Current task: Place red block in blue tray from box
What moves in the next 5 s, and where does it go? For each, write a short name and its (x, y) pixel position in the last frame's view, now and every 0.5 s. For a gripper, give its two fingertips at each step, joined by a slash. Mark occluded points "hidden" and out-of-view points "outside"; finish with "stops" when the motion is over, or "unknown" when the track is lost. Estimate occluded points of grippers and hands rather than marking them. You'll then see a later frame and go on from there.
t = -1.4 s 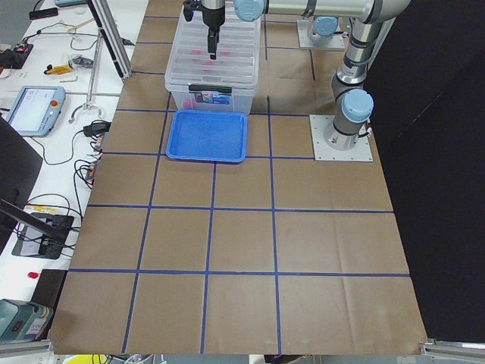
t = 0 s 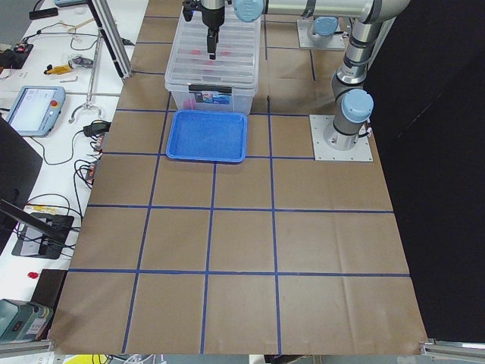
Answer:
clear plastic box lid: (216, 39) (216, 38) (216, 35) (217, 31) (218, 27) (219, 24) (219, 22) (219, 19) stops
robot's left gripper: (213, 59)/(216, 43) (213, 59)/(216, 44) (213, 59)/(216, 44) (213, 59)/(216, 43) (213, 59)/(216, 43) (213, 59)/(216, 43) (213, 58)/(216, 43) (212, 58)/(217, 43) (210, 59)/(222, 46) (208, 59)/(227, 51) (207, 61)/(228, 56)
robot's right gripper: (232, 3)/outside (230, 4)/outside outside outside outside outside outside outside stops

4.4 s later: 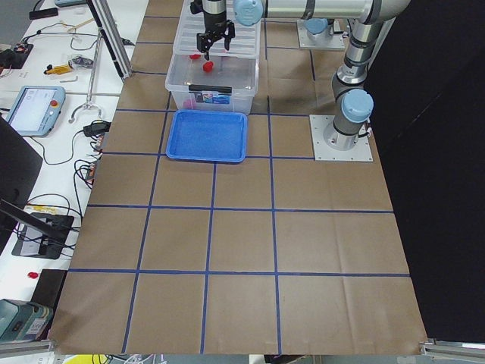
robot's left gripper: (208, 59)/(226, 50) (207, 61)/(228, 55) (207, 62)/(229, 58) (208, 63)/(229, 59) (212, 67)/(233, 63) (209, 70)/(230, 68) (207, 77)/(226, 76) (210, 89)/(228, 89) (212, 96)/(229, 96) (217, 98)/(225, 98) (216, 90)/(223, 91)

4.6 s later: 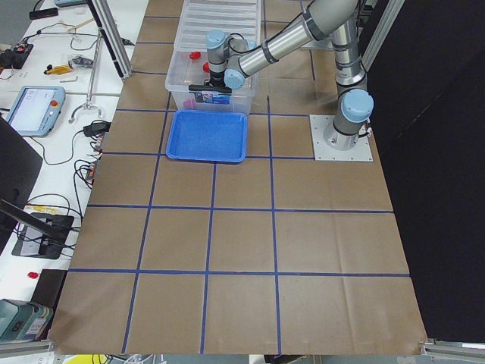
red block: hidden hidden (221, 76) (219, 72) (216, 73) (211, 95) (206, 117) (203, 130) (203, 134) (203, 139) (203, 140)
robot's left gripper: (218, 97)/(224, 97) (217, 88)/(224, 88) (219, 77)/(226, 78) (217, 69)/(225, 70) (211, 72)/(220, 74) (207, 94)/(215, 96) (200, 120)/(208, 120) (201, 133)/(208, 134) (200, 136)/(212, 136) (198, 127)/(216, 126) (206, 104)/(225, 98)

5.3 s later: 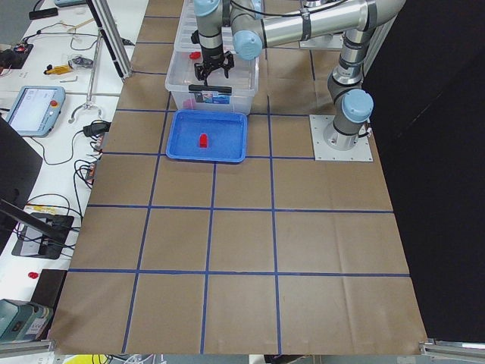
clear plastic box lid: (220, 13) (219, 16) (219, 20) (218, 23) (218, 29) (217, 33) (216, 36) stops
robot's left gripper: (207, 85)/(226, 78) (210, 58)/(227, 49) (213, 52)/(224, 40) (219, 50)/(225, 35) (220, 50)/(225, 35) (219, 50)/(225, 35) (218, 50)/(223, 35) stops
robot's right gripper: outside outside outside outside outside outside (228, 1)/outside outside outside outside outside

